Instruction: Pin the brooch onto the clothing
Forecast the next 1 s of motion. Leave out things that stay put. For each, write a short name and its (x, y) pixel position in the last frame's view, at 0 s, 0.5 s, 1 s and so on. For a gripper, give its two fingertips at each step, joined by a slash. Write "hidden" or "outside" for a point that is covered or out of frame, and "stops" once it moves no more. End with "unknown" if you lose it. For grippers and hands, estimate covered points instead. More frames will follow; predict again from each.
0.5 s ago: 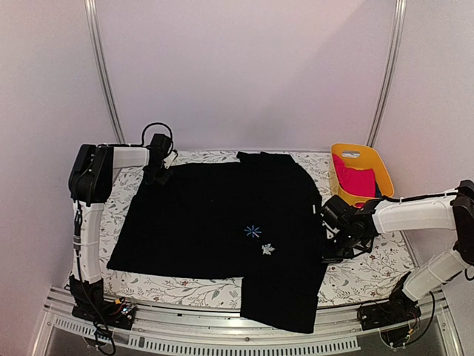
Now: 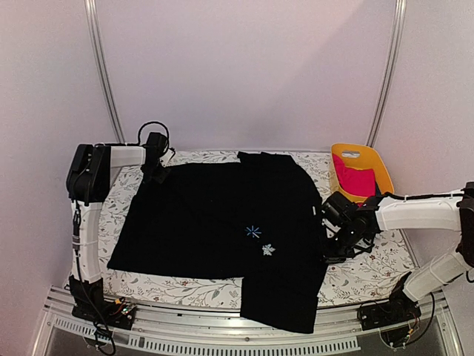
robot's left gripper: (152, 172)/(163, 179) (120, 123)/(147, 128) (92, 179)/(119, 175)
robot's right gripper: (318, 261)/(322, 261) (327, 156)/(351, 161) (378, 169)/(401, 176)

